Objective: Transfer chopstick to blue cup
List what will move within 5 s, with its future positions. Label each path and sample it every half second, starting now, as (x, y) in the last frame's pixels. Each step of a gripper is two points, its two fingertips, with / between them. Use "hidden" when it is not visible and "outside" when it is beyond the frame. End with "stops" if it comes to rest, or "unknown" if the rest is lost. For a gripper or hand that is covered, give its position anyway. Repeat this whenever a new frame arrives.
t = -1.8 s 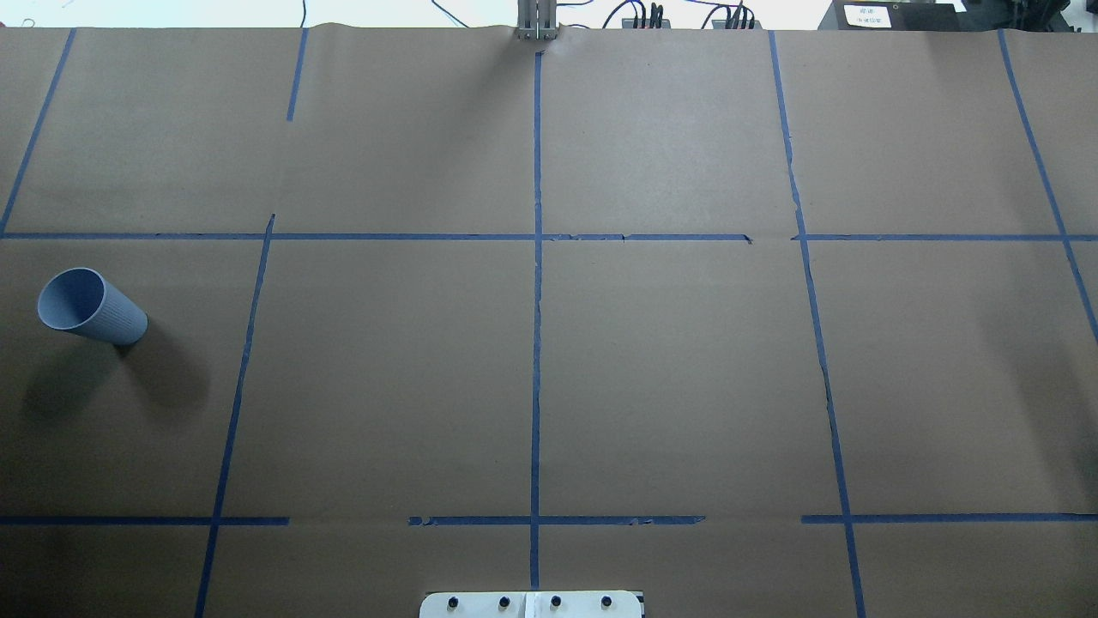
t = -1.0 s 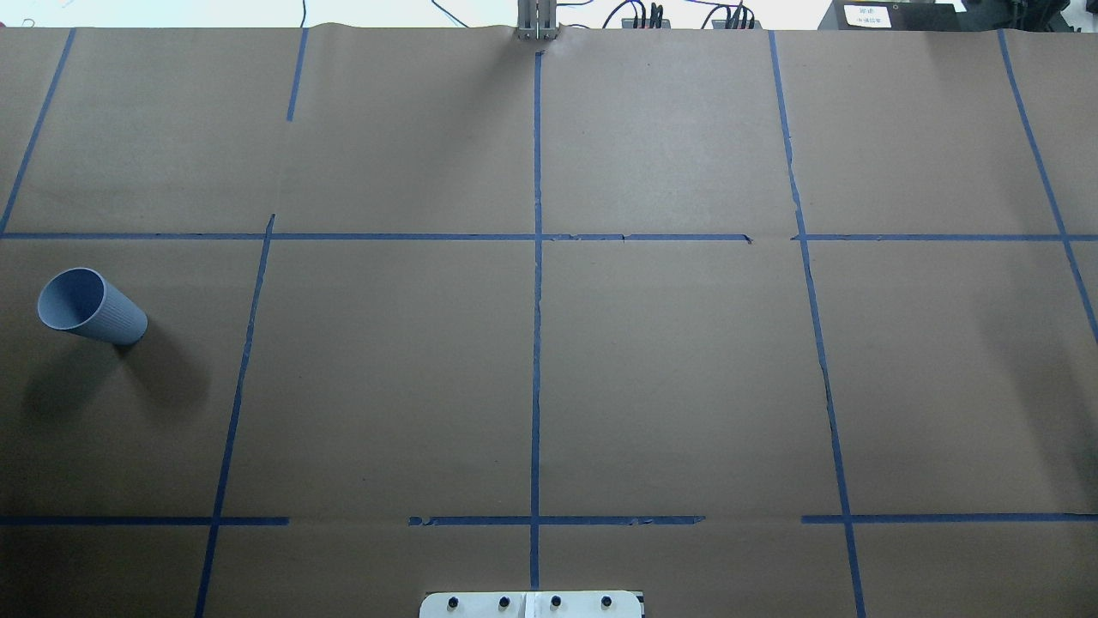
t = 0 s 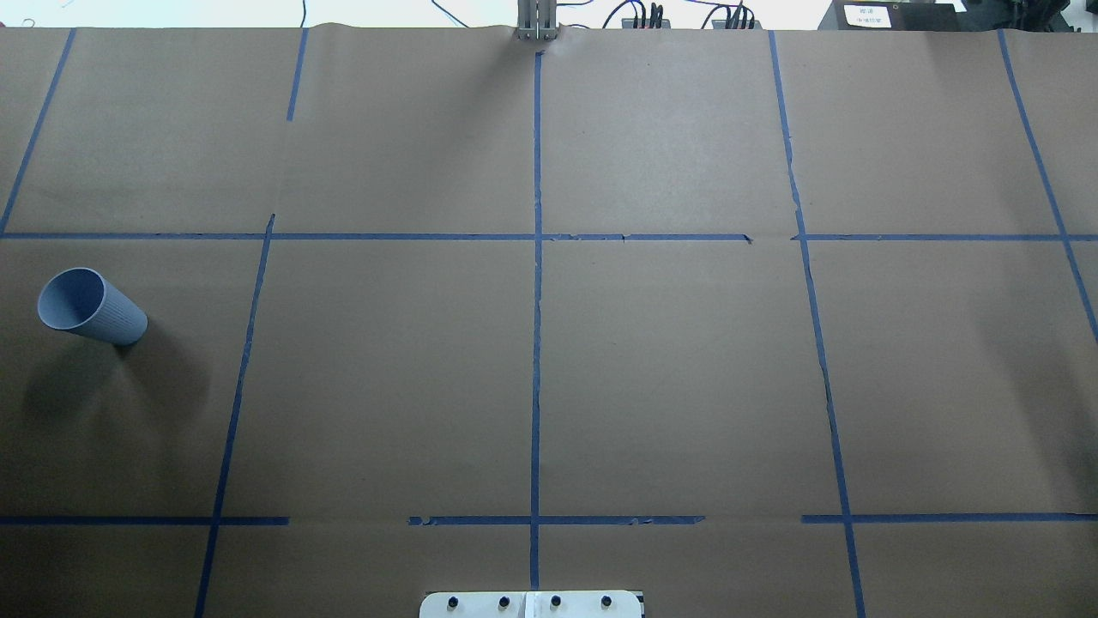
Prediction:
blue cup: (91, 306) (91, 306) (91, 306) (92, 305) (95, 304) (216, 307) (361, 311) (477, 323) (531, 333) stops
robot's left gripper: outside outside/(46, 272) (10, 288)/(74, 298) (35, 304)/(86, 312) (69, 306)/(73, 306) (123, 275)/(126, 275) (322, 302)/(325, 302) (466, 333)/(469, 333) (504, 340)/(508, 340) (487, 342)/(526, 338) (403, 311)/(473, 313)

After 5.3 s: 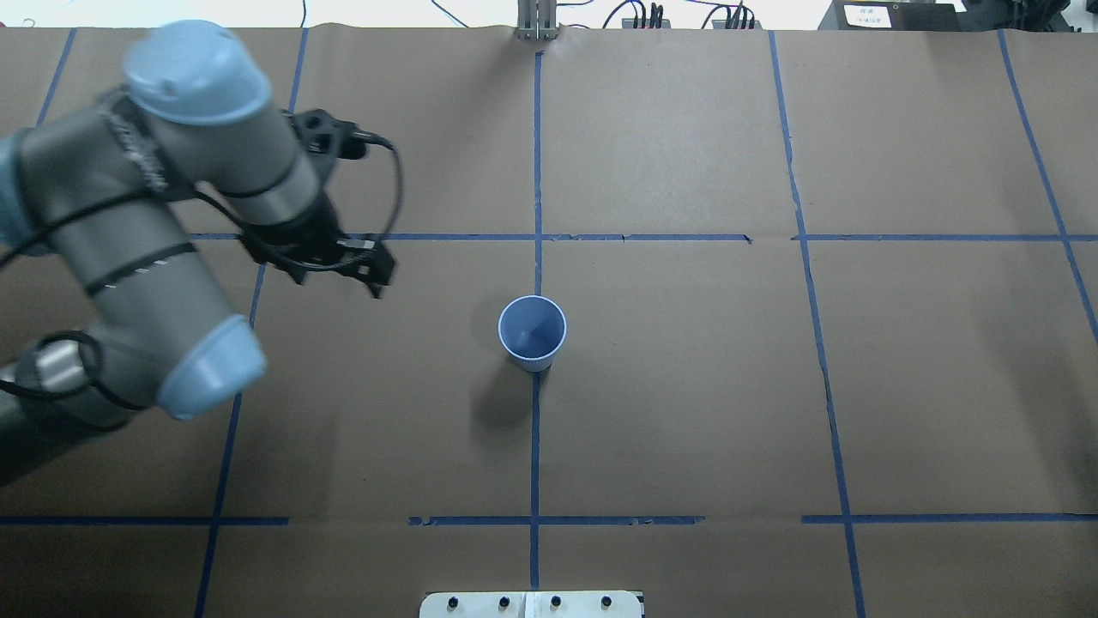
robot's left gripper: (302, 276)/(372, 289) (43, 211)/(104, 236) outside outside outside outside outside outside outside outside outside

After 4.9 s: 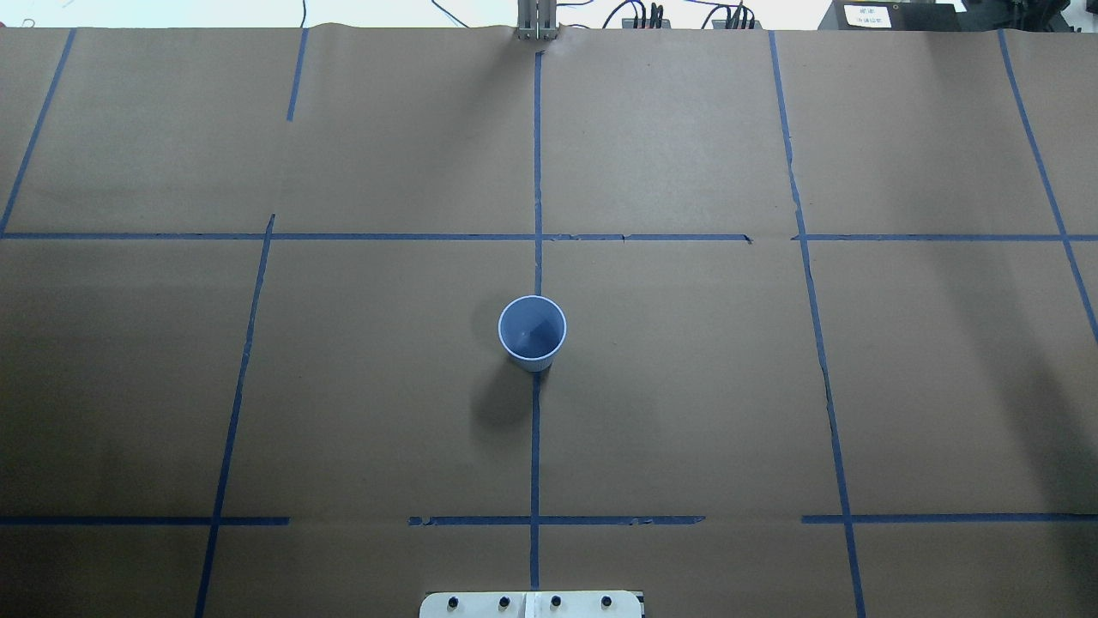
pink chopstick: hidden (985, 216) (821, 219) (679, 234) (591, 250) (565, 273) (557, 299) (546, 305) (549, 311) stops
robot's right gripper: outside (1025, 136)/(1032, 137) (844, 141)/(851, 143) (696, 166)/(703, 169) (623, 190)/(630, 194) (592, 211)/(598, 214) (585, 246)/(591, 249) (575, 256)/(591, 264) (549, 237)/(616, 269) (591, 198)/(665, 224) (717, 163)/(794, 175)

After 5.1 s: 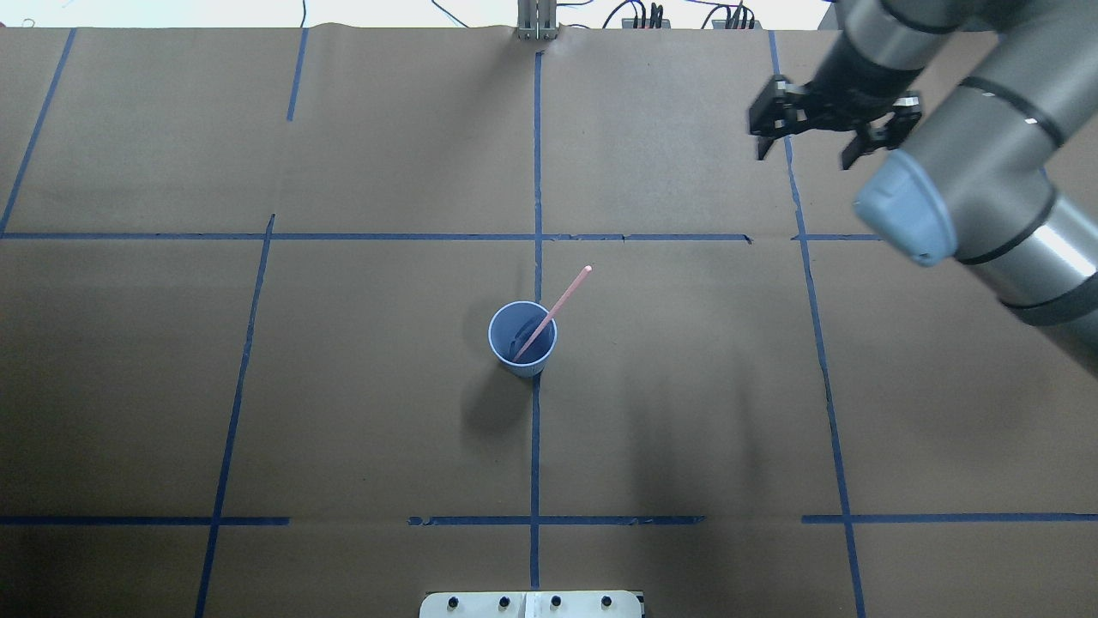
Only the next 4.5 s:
robot's right gripper: (766, 157)/(842, 165) (953, 178)/(1027, 171) outside outside outside stops

